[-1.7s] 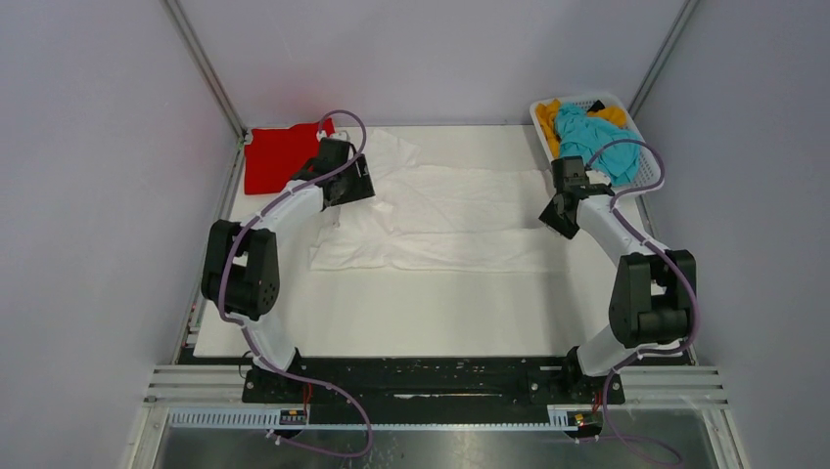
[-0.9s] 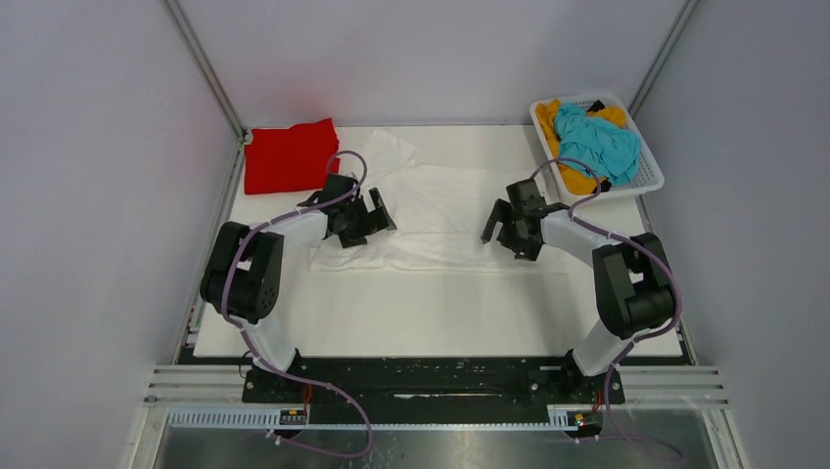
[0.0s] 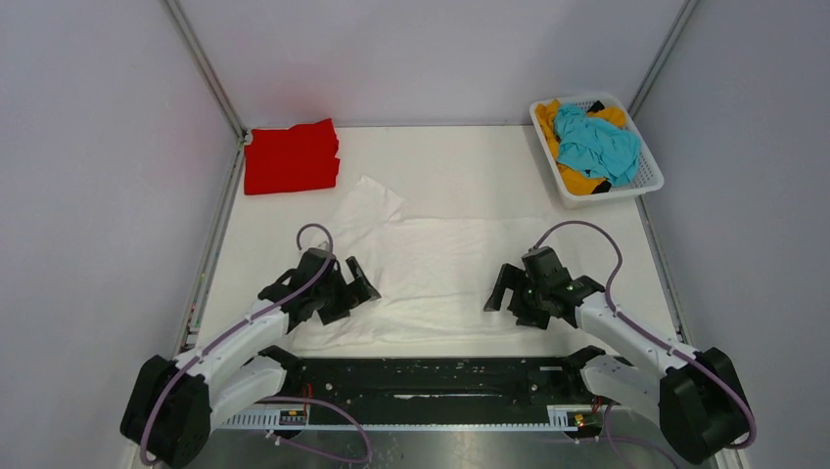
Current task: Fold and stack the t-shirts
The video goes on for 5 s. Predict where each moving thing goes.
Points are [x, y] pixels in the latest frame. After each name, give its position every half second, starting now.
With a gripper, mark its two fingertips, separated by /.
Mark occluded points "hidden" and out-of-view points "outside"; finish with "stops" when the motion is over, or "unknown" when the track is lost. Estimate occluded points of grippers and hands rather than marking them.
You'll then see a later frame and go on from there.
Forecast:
robot's left gripper: [349, 311]/[378, 294] [342, 256]/[375, 241] [348, 170]/[380, 162] [358, 178]/[382, 173] [370, 181]/[371, 181] [372, 189]/[372, 189] [367, 203]/[368, 203] [366, 198]/[366, 198] [363, 200]/[364, 200] [363, 215]/[364, 215] [361, 227]/[362, 227]
robot's right gripper: [485, 308]/[516, 321] [498, 277]/[530, 289] [515, 257]/[549, 271] [512, 260]/[546, 274] [521, 251]/[555, 266] [506, 217]/[532, 198] [529, 229]/[541, 206] [534, 223]/[539, 213] [536, 224]/[536, 224] [535, 226]/[535, 226] [533, 230]/[537, 220]

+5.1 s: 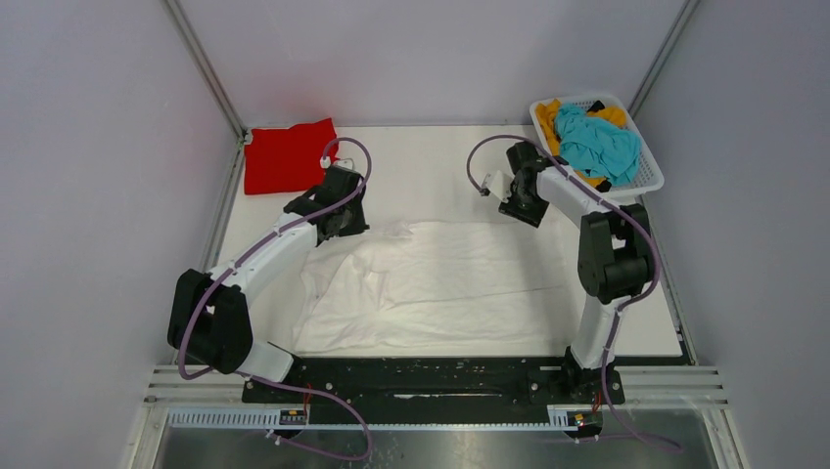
white t-shirt: [432, 289] [432, 289] [432, 289] [432, 289] [433, 292] [431, 299] [428, 305] [427, 306] [427, 306] [438, 288] [460, 253]
robot's left gripper: [360, 227]/[361, 226] [359, 223]/[360, 223] [357, 220]/[358, 220] [355, 219]/[356, 219] [350, 234]/[351, 234] [341, 262]/[342, 261] [331, 288]/[332, 287] [315, 321]/[344, 309] [338, 299]/[372, 285] [362, 259]/[387, 238] [410, 167]/[428, 146]
robot's right gripper: [534, 226]/[540, 213] [538, 226]/[542, 213] [539, 231]/[541, 224] [541, 231]/[541, 231] [537, 236]/[537, 236] [550, 259]/[550, 259] [561, 267]/[561, 267] [557, 303]/[572, 270] [528, 240]/[565, 221] [493, 251]/[529, 253] [447, 265]/[478, 270]

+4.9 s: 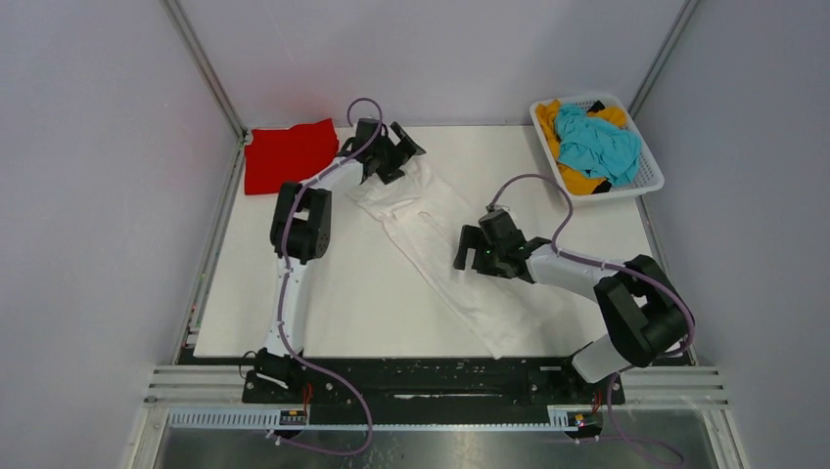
white t-shirt: [464, 254] [428, 244] [425, 240] [424, 238] [424, 238] [426, 250] [423, 233] [423, 216] [422, 209] stops
robot's left gripper: [404, 173]/[424, 152] [436, 151]/[449, 130] [411, 156]/[432, 146] [384, 326]/[409, 322] [399, 344]/[408, 343] [400, 356]/[401, 356] [407, 309]/[408, 309] [401, 237]/[402, 236] [395, 216]/[396, 215] [375, 223]/[403, 210] [370, 274]/[397, 264]
robot's right gripper: [453, 265]/[485, 270] [405, 283]/[434, 280] [458, 292]/[491, 292] [474, 322]/[501, 324] [480, 330]/[490, 331] [479, 351]/[479, 351] [467, 306]/[467, 306] [459, 236]/[459, 236] [457, 207]/[457, 207] [446, 208]/[475, 215] [456, 256]/[481, 265]

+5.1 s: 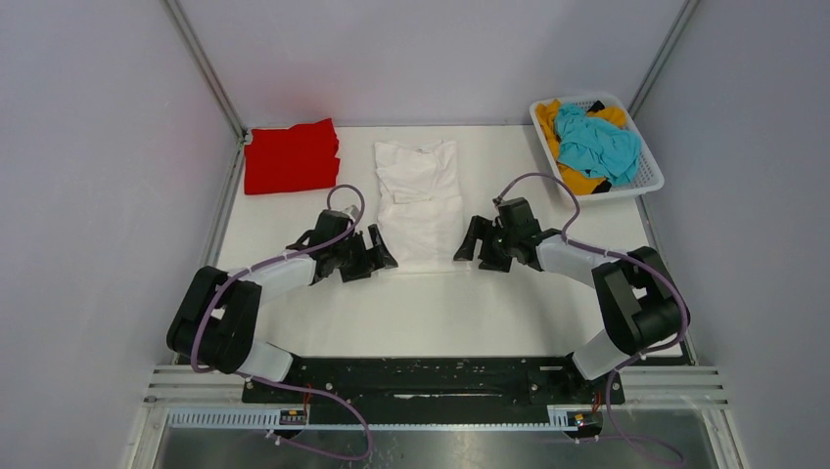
white t-shirt: [421, 209] [421, 207] [423, 219] [429, 258] [431, 252] [429, 239] [427, 225] [429, 219] [429, 219] [431, 223] [437, 242]
robot's left gripper: [371, 274]/[397, 265] [389, 272]/[395, 270] [389, 276]/[390, 276] [384, 333]/[385, 332] [387, 276]/[388, 276] [385, 219]/[387, 218] [397, 187]/[398, 187] [393, 179]/[418, 171] [401, 181]/[428, 171] [414, 180]/[438, 166] [401, 214]/[426, 200]
robot's right gripper: [455, 257]/[479, 265] [456, 262]/[469, 267] [463, 270]/[463, 270] [468, 337]/[468, 337] [468, 288]/[468, 288] [473, 237]/[473, 237] [475, 207]/[475, 207] [467, 186]/[484, 201] [459, 183]/[479, 199] [450, 178]/[467, 198] [451, 196]/[469, 217]

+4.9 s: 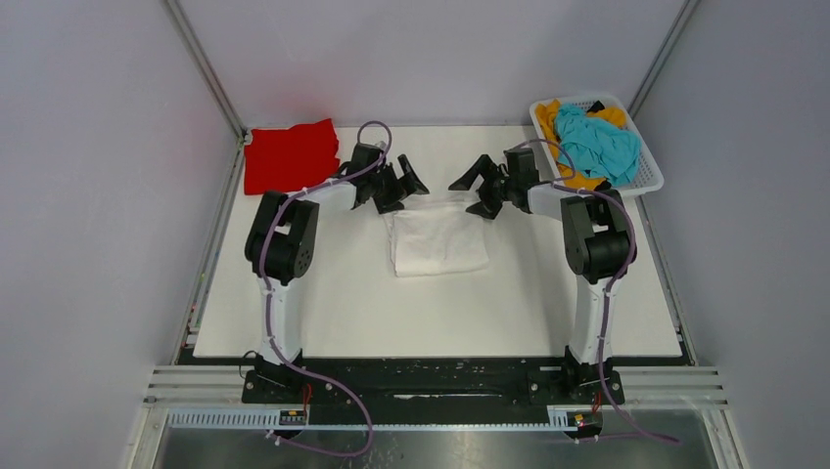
white t-shirt: [437, 238] [437, 260] [438, 260] [446, 258] [411, 217] [362, 174] [330, 146] [319, 136] [309, 134] [296, 145] [290, 152]
robot's left gripper: [403, 206]/[427, 191] [391, 219]/[419, 206] [372, 265]/[404, 258] [410, 254]/[412, 254] [380, 197]/[381, 197] [326, 136]/[327, 136] [303, 119]/[305, 120] [301, 113]/[302, 114] [295, 106]/[297, 107] [269, 125]/[270, 126] [241, 129]/[274, 132]
robot's right gripper: [451, 188]/[468, 208] [458, 198]/[477, 216] [486, 224]/[510, 241] [497, 222]/[523, 237] [506, 222]/[535, 236] [514, 221]/[544, 235] stops

